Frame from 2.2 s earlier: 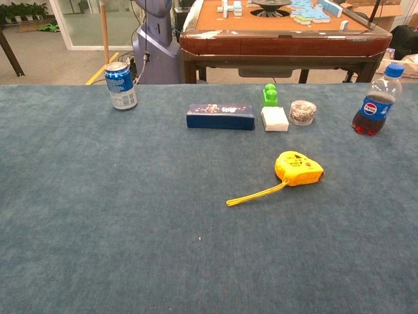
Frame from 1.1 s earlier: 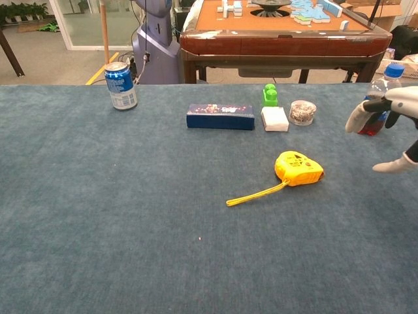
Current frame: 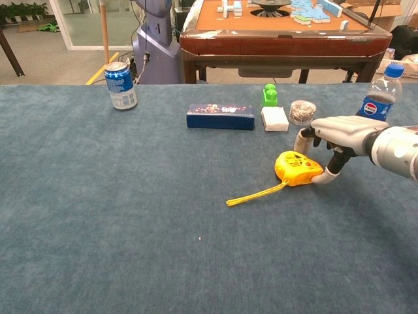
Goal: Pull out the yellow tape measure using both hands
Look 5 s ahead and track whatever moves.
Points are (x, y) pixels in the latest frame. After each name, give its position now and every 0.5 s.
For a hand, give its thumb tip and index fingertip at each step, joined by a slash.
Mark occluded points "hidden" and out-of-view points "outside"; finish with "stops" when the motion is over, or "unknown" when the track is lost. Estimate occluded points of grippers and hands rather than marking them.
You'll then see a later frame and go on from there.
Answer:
yellow tape measure: (297, 169) (289, 164) (285, 156) (263, 175) (253, 185) (255, 185) (259, 186) (262, 188) (262, 192) (259, 195) (246, 179)
right robot hand: (313, 180)/(298, 152) (303, 172)/(287, 148) (298, 159)/(275, 138) (285, 188)/(248, 148) (272, 190)/(233, 143) (268, 196)/(234, 149) (272, 199)/(240, 153) (276, 202)/(246, 163) (277, 205)/(249, 171) (269, 208)/(239, 176) (255, 194)/(232, 161)

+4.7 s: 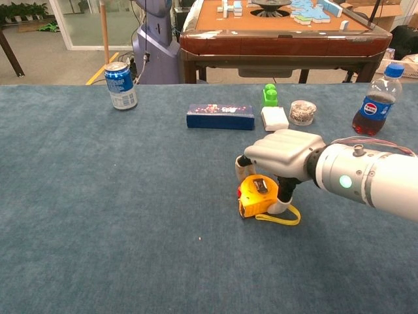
yellow tape measure: (259, 196) (238, 167) (201, 127) (178, 122) (165, 123) (155, 123) (148, 125) (145, 126) stops
right robot hand: (269, 210)/(242, 181) (245, 184)/(225, 148) (206, 145)/(195, 108) (182, 141)/(177, 102) (165, 140)/(167, 104) (154, 139)/(159, 104) (144, 141)/(152, 106) (140, 142)/(148, 107) stops
left robot hand: outside outside (30, 132)/(39, 69) (78, 117)/(76, 62) (105, 120)/(98, 70) (121, 121)/(111, 72) (127, 122)/(116, 75) (128, 124)/(116, 78) (123, 125)/(112, 79) (121, 125)/(108, 78) (117, 120)/(102, 74)

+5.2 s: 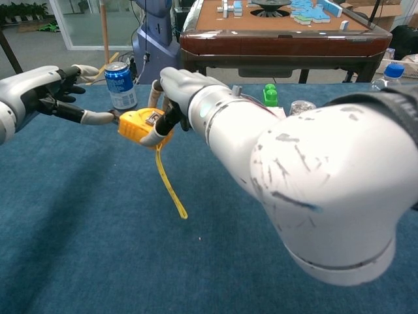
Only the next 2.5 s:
yellow tape measure: (145, 127) (146, 128) (148, 127) (151, 126) (166, 131) (223, 136)
right robot hand: (142, 141)/(152, 109) (142, 142)/(152, 109) (144, 141)/(154, 109) (147, 139)/(157, 108) (165, 144)/(170, 112) (226, 150)/(223, 116)
left robot hand: (114, 117)/(99, 72) (103, 114)/(93, 78) (96, 110)/(97, 98) (92, 108)/(91, 103) (86, 104)/(84, 100) (74, 105)/(71, 100)

